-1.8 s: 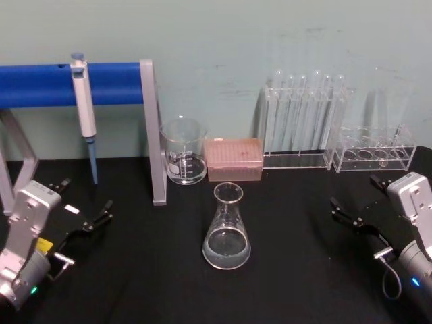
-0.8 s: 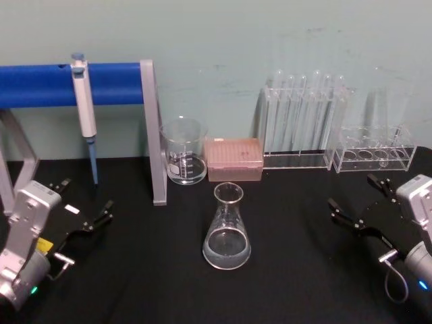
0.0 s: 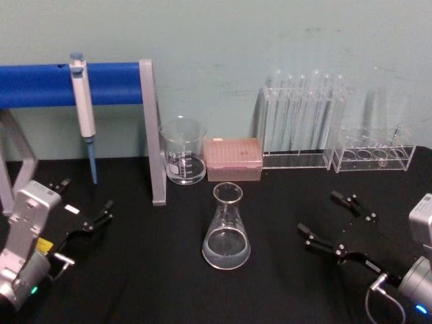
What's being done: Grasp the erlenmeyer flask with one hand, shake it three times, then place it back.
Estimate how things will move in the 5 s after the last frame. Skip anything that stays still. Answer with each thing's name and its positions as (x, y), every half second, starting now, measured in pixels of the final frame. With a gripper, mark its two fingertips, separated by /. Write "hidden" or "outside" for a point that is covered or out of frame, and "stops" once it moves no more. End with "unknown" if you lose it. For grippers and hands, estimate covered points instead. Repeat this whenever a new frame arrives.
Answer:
robot's right gripper: (302, 226)/(334, 195) (275, 230)/(305, 196) (256, 227)/(283, 193) (240, 222)/(265, 189) (226, 218)/(250, 185) (218, 218)/(241, 186) (213, 217)/(236, 186) (210, 217)/(234, 186) (211, 217)/(234, 186) (213, 213)/(231, 188) (217, 207)/(227, 193)

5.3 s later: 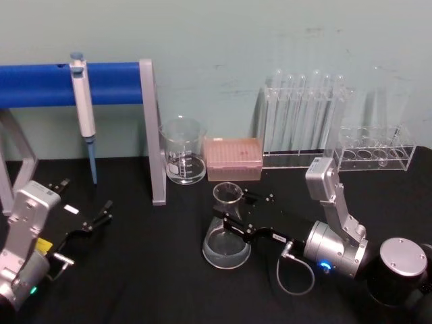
glass erlenmeyer flask: (227, 229) (228, 228) (235, 205) (251, 180) (261, 178) (246, 187) (232, 196) (223, 200) (224, 198) (259, 184) (311, 167)
robot's right gripper: (217, 207)/(227, 193) (218, 205)/(229, 191) (229, 178)/(242, 165) (247, 153)/(262, 141) (259, 150)/(275, 141) (257, 152)/(274, 142) (234, 164)/(250, 152) (208, 182)/(222, 166) (207, 181)/(221, 165) (248, 157)/(264, 144) (312, 139)/(331, 130)

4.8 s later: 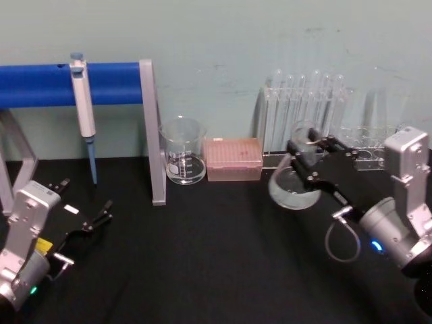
glass erlenmeyer flask: (297, 169) (339, 163) (327, 163) (273, 171) (226, 191) (214, 199) (238, 182) (290, 164) (329, 158) (317, 159) (277, 166)
robot's right gripper: (293, 143)/(311, 133) (341, 134)/(361, 127) (327, 135)/(346, 127) (268, 143)/(285, 132) (216, 168)/(231, 153) (204, 176)/(218, 160) (232, 156)/(247, 143) (289, 135)/(307, 126) (332, 130)/(351, 122) (317, 131)/(335, 123) (273, 139)/(290, 128)

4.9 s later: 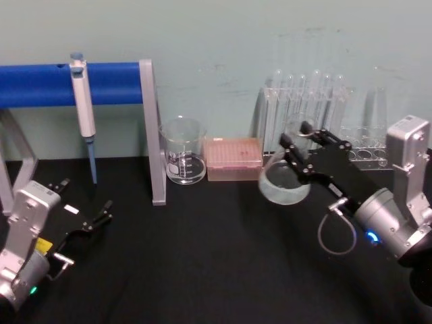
glass erlenmeyer flask: (288, 163) (246, 177) (229, 188) (228, 189) (229, 192) (229, 202) (229, 213) (226, 220) (224, 226) (222, 231) (221, 235)
robot's right gripper: (283, 136)/(300, 126) (242, 150)/(258, 138) (224, 162)/(239, 148) (222, 164)/(237, 149) (223, 167)/(237, 153) (221, 178)/(235, 164) (220, 188)/(233, 175) (215, 199)/(227, 185) (212, 205)/(224, 191) (210, 208)/(222, 194) (209, 212)/(220, 198)

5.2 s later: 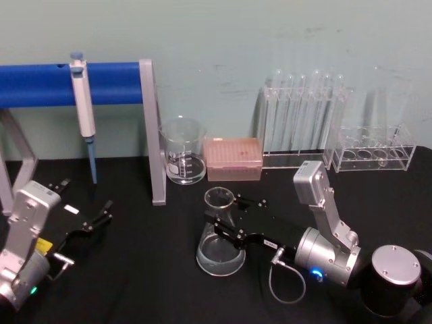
robot's right gripper: (208, 212)/(220, 199) (209, 213)/(221, 199) (209, 213)/(221, 200) (204, 220)/(226, 195) (203, 223)/(228, 192) (203, 222)/(228, 192) (211, 224)/(235, 193) (241, 227)/(267, 196) (276, 196)/(307, 174) (290, 188)/(325, 171) (294, 193)/(330, 179)

